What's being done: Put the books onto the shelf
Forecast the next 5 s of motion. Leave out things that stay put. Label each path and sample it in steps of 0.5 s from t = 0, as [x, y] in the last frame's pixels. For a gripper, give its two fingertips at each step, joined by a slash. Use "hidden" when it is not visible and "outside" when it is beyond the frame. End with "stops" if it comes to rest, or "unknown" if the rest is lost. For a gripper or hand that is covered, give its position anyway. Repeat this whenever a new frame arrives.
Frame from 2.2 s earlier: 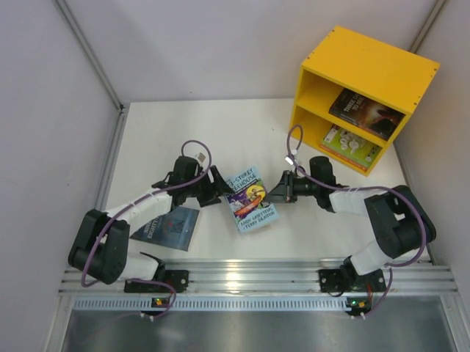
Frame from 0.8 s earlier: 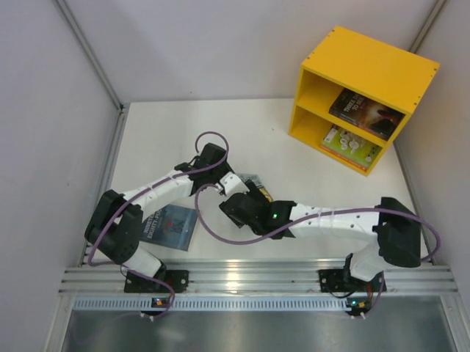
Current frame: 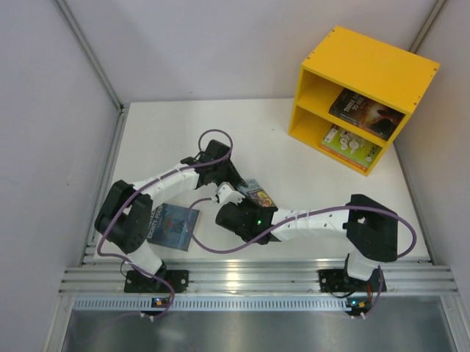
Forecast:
light blue Treehouse book: [256, 202] [256, 202] [268, 184] [299, 153] [318, 135] [331, 135] [338, 142] [345, 143] stops
robot's left gripper: [241, 189]/[246, 185] [242, 191]/[246, 188] [229, 177]/[241, 166] [190, 153]/[203, 140] [190, 167]/[204, 156] [193, 170]/[207, 160] stops
robot's right gripper: [252, 202]/[254, 200] [245, 203]/[249, 198] [262, 185]/[263, 183] [287, 151]/[289, 149] [305, 134]/[306, 131] [319, 133]/[320, 131] [324, 143]/[325, 141] [330, 149]/[333, 143] [332, 147]/[334, 145] [333, 144]/[334, 142] [336, 148]/[339, 144]

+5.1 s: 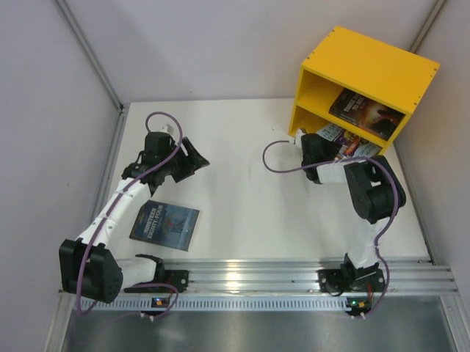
robot's left gripper: [194, 172]/[208, 163] [194, 171]/[208, 162] [194, 171]/[208, 162] [194, 171]/[208, 162] [193, 171]/[208, 162] [193, 171]/[208, 162] [193, 171]/[208, 162] [190, 167]/[205, 157] [147, 172]/[156, 156] [134, 228]/[138, 216] [140, 230]/[142, 225]
robot's right gripper: [337, 150]/[341, 145] [341, 151]/[343, 148] [348, 150]/[352, 146] [338, 155]/[342, 148] [331, 143]/[333, 140] [334, 145]/[336, 142] [338, 146]/[340, 143] [322, 144]/[327, 139] [248, 172]/[273, 163] [201, 202]/[220, 196] [209, 211]/[228, 203]

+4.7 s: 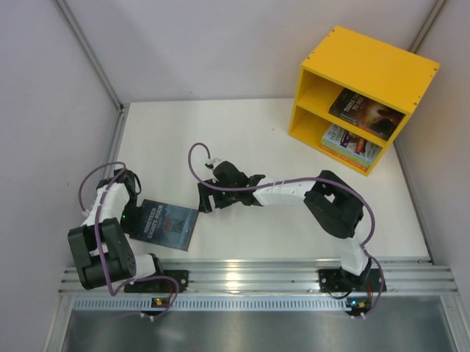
dark blue Nineteen Eighty-Four book: [165, 224] [180, 219] [191, 216] [191, 216] [191, 216] [200, 215] [229, 215] [238, 221] [243, 219] [250, 221] [256, 221]
robot's left gripper: [136, 237]/[138, 228] [147, 224]/[149, 220] [210, 198]/[214, 194] [173, 190]/[180, 183] [156, 214]/[157, 214] [172, 215]/[172, 215] [209, 213]/[209, 213] [215, 217]/[215, 217] [212, 219]/[223, 212] [219, 213]/[232, 207] [227, 214]/[239, 210]
robot's right gripper: [199, 210]/[217, 203] [217, 211]/[237, 203] [237, 210]/[258, 203] [224, 202]/[241, 196] [209, 202]/[222, 197] [211, 202]/[225, 197] [242, 207]/[255, 205] [251, 211]/[257, 211] [258, 207]/[258, 207] [266, 205]/[267, 205] [274, 205]/[274, 205]

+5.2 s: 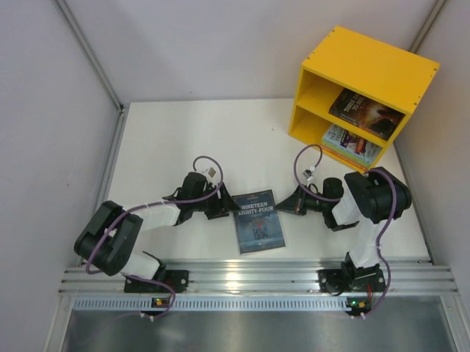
dark blue Nineteen Eighty-Four book: [258, 221] [259, 221] [263, 218] [265, 206] [261, 195] [261, 191] [274, 167] [306, 125] [329, 101] [343, 104] [351, 110]
robot's left gripper: [229, 213]/[240, 209] [235, 209]/[245, 205] [240, 206]/[243, 204] [245, 195]/[248, 192] [241, 188]/[243, 185] [240, 188]/[242, 185] [222, 158]/[235, 145] [191, 165]/[208, 149] [189, 174]/[206, 160] stops
robot's right gripper: [275, 206]/[275, 206] [275, 206]/[276, 206] [275, 202]/[277, 203] [255, 191]/[273, 186] [246, 210]/[260, 197] [256, 197]/[257, 195] [262, 176]/[263, 174] [287, 133]/[288, 130] [319, 102]/[320, 99] [334, 102]/[335, 99] [342, 111]/[343, 109]

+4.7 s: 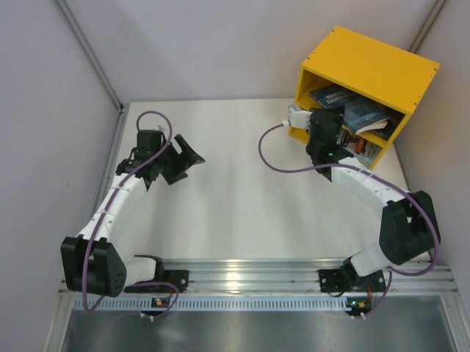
dark blue Nineteen Eighty-Four book: [350, 109] [351, 110] [353, 112] [356, 112] [360, 112] [363, 113] [363, 114] [364, 112] stops
robot's right gripper: [342, 110]/[342, 107] [347, 114]/[349, 110] [343, 120]/[350, 108] [344, 118]/[346, 116] [350, 117]/[352, 115] [351, 123]/[356, 118] [354, 125]/[356, 122] [357, 118]/[359, 116] [359, 124]/[366, 116] [364, 120]/[364, 120] [360, 109]/[361, 107]

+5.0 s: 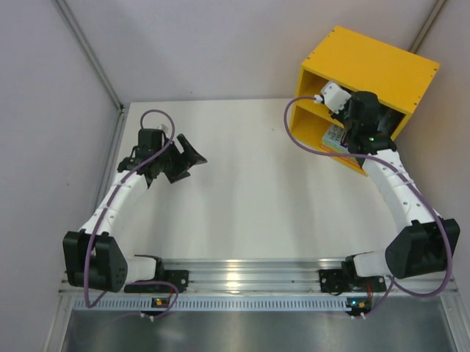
robot's left gripper: [189, 173]/[205, 160] [190, 174]/[205, 161] [189, 174]/[205, 161] [189, 174]/[205, 162] [189, 174]/[205, 162] [189, 174]/[205, 162] [189, 174]/[205, 162] [188, 172]/[205, 161] [199, 158]/[219, 154] [210, 172]/[228, 177] [212, 184]/[228, 189]
robot's right gripper: [360, 109]/[361, 107] [347, 112]/[348, 111] [322, 101]/[322, 100] [319, 96]/[319, 96] [322, 98]/[322, 98] [327, 99]/[327, 99] [329, 101]/[329, 101] [309, 103]/[328, 86] [288, 124]/[317, 119] [297, 169]/[320, 171] [303, 180]/[325, 181]

